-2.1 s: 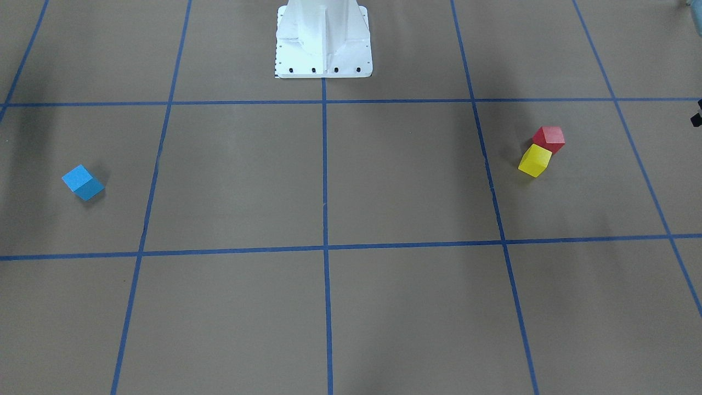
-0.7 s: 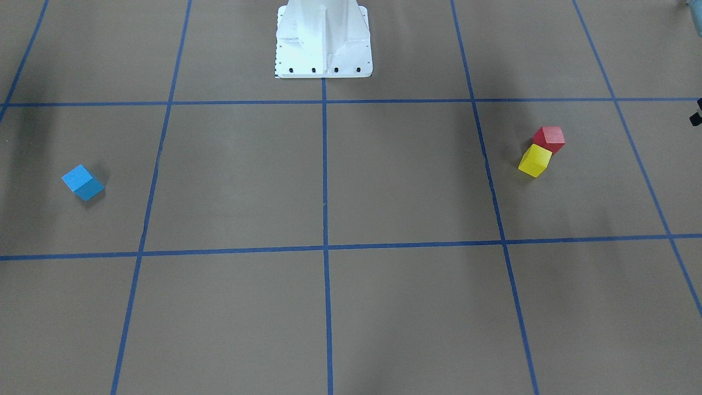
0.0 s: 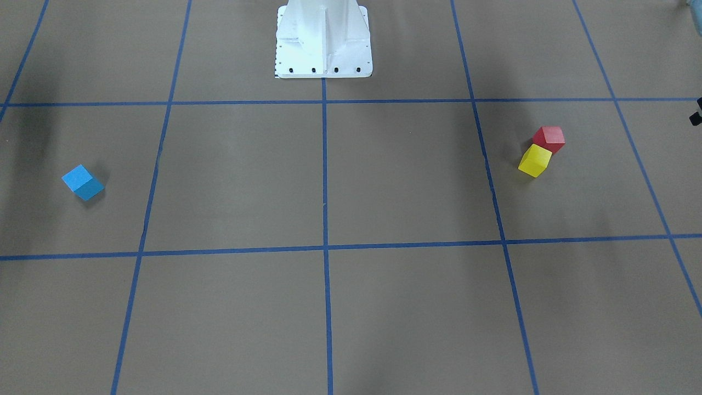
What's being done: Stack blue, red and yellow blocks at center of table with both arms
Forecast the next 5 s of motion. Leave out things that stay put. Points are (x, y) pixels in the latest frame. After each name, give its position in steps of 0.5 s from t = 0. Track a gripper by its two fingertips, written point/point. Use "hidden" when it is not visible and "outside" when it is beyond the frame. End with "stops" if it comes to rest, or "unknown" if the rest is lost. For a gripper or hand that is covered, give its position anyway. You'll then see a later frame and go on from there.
blue block: (83, 182) (83, 182) (83, 182) (83, 182) (83, 182) (86, 183) (90, 184) (96, 185) (166, 192) (230, 186) (320, 180)
robot's right gripper: outside (14, 165)/outside (68, 158)/(28, 179) (91, 158)/(54, 180) (103, 164)/(71, 185) (99, 168)/(70, 187) (99, 170)/(73, 187) (107, 176)/(87, 189) (176, 184)/(153, 193) (298, 177)/(276, 180) (333, 177)/(311, 177)

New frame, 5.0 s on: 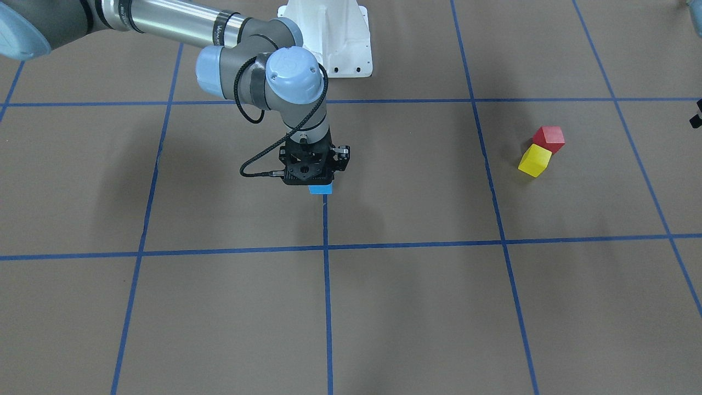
blue block: (320, 180) (321, 184) (321, 188) (322, 190) stops
robot's left gripper: outside/(694, 124) outside/(694, 124) outside/(694, 124) outside/(694, 123) outside/(694, 123) outside/(694, 123) outside/(694, 124) outside/(680, 128) (637, 136)/(602, 136) (578, 128)/(543, 127) (564, 128)/(530, 128)
robot's right gripper: (332, 177)/(310, 177) (334, 181)/(313, 182) (333, 185)/(312, 186) (335, 188)/(314, 189) (335, 189)/(313, 190) (334, 190)/(313, 191) (335, 190)/(312, 192) (344, 185)/(306, 189) (306, 171)/(266, 176) (288, 171)/(248, 175) (283, 173)/(244, 176)

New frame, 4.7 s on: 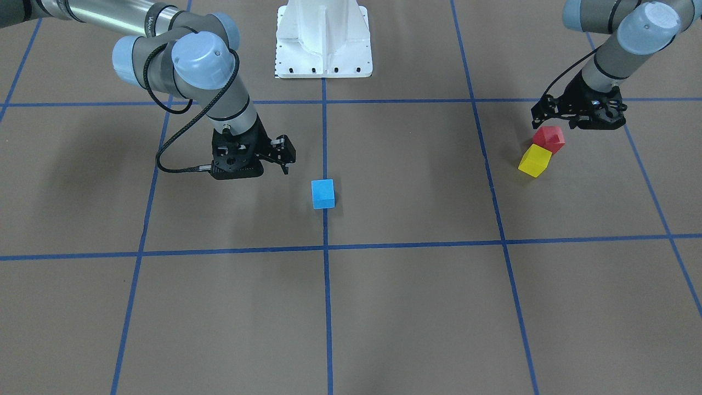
red block: (548, 139) (548, 139) (548, 139) (548, 139) (548, 139) (546, 136) (536, 133) (470, 145) (403, 158) (361, 172) (340, 181)
robot's left gripper: (568, 128)/(534, 128) (564, 129)/(530, 128) (566, 133)/(531, 131) (566, 135)/(532, 134) (562, 137)/(533, 136) (556, 138)/(537, 137) (551, 127)/(531, 126) (520, 121)/(501, 120) (423, 145)/(401, 144) (360, 176)/(336, 176) (347, 183)/(323, 183)
robot's right gripper: (286, 172)/(247, 175) (278, 174)/(239, 177) (272, 175)/(234, 178) (272, 175)/(233, 178) (271, 176)/(232, 178) (270, 176)/(232, 178) (267, 174)/(228, 177) (234, 174)/(194, 176) (146, 179)/(102, 182) (75, 182)/(27, 186) (62, 181)/(15, 185)

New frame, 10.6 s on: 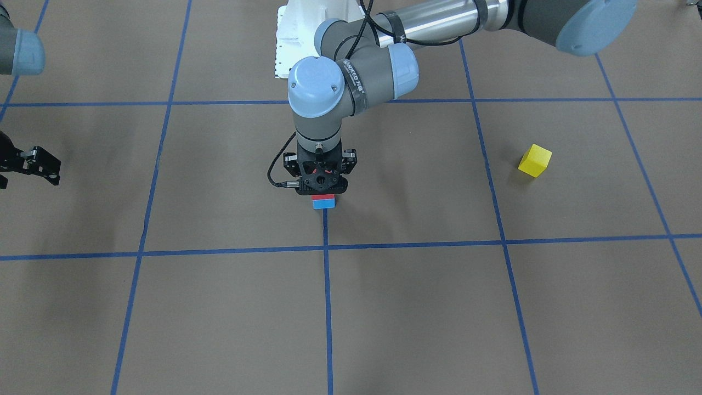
yellow block: (535, 160) (535, 160) (535, 160) (535, 160) (535, 160) (535, 160) (535, 160) (535, 160) (526, 160) (485, 159) (444, 157)
robot's left gripper: (333, 181)/(310, 182) (337, 181)/(309, 182) (342, 178)/(302, 179) (386, 163)/(345, 162) (500, 151)/(460, 144) (562, 161)/(526, 145) (563, 169)/(528, 152) (559, 169)/(525, 153) (557, 169)/(526, 155) (533, 161)/(514, 152) (466, 160)/(444, 153)

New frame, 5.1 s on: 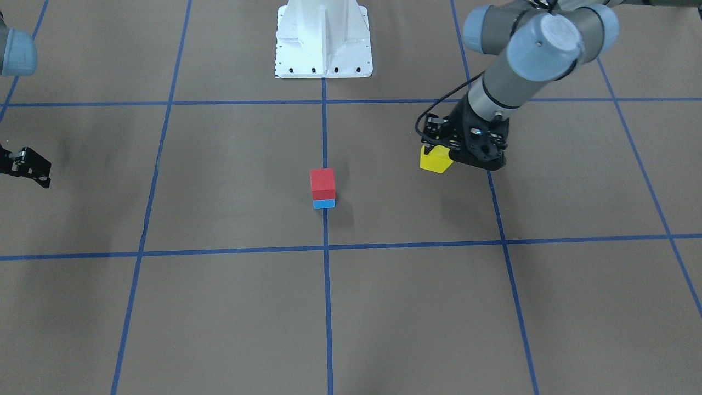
yellow block: (437, 157) (387, 165) (338, 172) (319, 175) stops
robot's left gripper: (450, 159)/(428, 153) (365, 164)/(341, 164) (330, 171)/(305, 173) stops

